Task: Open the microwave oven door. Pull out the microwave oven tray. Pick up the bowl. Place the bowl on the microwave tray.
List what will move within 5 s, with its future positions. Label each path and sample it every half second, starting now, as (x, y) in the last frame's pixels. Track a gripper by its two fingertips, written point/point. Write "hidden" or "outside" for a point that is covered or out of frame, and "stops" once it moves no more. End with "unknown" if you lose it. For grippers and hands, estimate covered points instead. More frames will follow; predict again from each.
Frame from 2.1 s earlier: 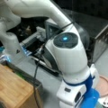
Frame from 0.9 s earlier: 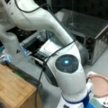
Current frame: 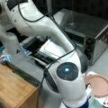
green bowl: (90, 106) (90, 106) (90, 106) (90, 106) (90, 106) (89, 106) (88, 105) (86, 101) (84, 98) (84, 90) (84, 82)
orange toy carrot: hidden hidden hidden hidden hidden hidden hidden hidden (86, 100) (85, 91) (85, 83)
gripper: outside outside outside outside outside outside outside outside (74, 106)/(75, 106) (74, 99)/(74, 98) (74, 92)/(74, 91)

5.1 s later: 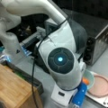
green bowl: (84, 81) (78, 74) (72, 67) (65, 62) (61, 56) (58, 54) (60, 52) (61, 50) (62, 50) (63, 49) (64, 48)
orange toy carrot: (84, 81) (79, 74) (73, 68) (67, 63) (63, 56) (60, 55) (62, 53) (63, 51) (64, 50) (65, 50) (66, 49)
gripper: (74, 90)/(74, 89) (71, 83)/(72, 83) (64, 76)/(64, 75) (57, 71)/(58, 70) (53, 62)/(54, 61) (50, 61)/(51, 60) (53, 59)/(53, 58) (54, 57)/(55, 56) (56, 56)/(57, 55) (57, 56)/(58, 55) (58, 55)/(58, 55)

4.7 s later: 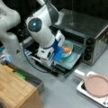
green bowl: (64, 49) (64, 48) (64, 48) (62, 50) (59, 52) (58, 52) stops
orange toy carrot: (66, 49) (66, 48) (65, 49) (61, 52) (56, 55) (55, 56) (55, 56) (55, 56) (55, 56) hidden hidden
gripper: (58, 56)/(58, 55) (58, 55)/(58, 54) (57, 54)/(58, 52) (53, 57)/(59, 48) (50, 56)/(58, 47) (47, 55)/(55, 46) (45, 55)/(53, 46) (44, 55)/(53, 47) (46, 58)/(55, 49) (51, 62)/(60, 53) (55, 66)/(64, 56)

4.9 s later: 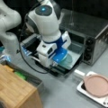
gripper: (54, 65)/(64, 55) (55, 67)/(63, 56) (56, 70)/(63, 58) (57, 72)/(64, 60) (59, 75)/(65, 62) (60, 76)/(66, 63) (62, 75)/(67, 62) (62, 75)/(67, 62) (63, 74)/(67, 61) (62, 73)/(66, 60) (61, 72)/(65, 59)

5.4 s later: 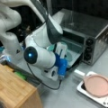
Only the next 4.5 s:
green bowl: (58, 51) (59, 50) (61, 48) (63, 47) (64, 46) (66, 44) (67, 44) stops
glass oven door: (56, 59) (56, 57) (57, 54) (57, 52) (58, 50) (60, 46) (61, 44) (63, 43) (64, 43) (65, 42)
metal oven tray: (62, 50) (63, 49) (64, 47) (65, 46) (67, 45) (68, 44) (69, 43) stops
gripper: (61, 70)/(65, 57) (62, 67)/(67, 54) (64, 62)/(69, 49) (65, 60)/(70, 47) (66, 56)/(72, 43) (69, 49)/(76, 36) (70, 46)/(78, 33) (74, 41)/(81, 29) (72, 39)/(80, 27) (64, 42)/(73, 31)

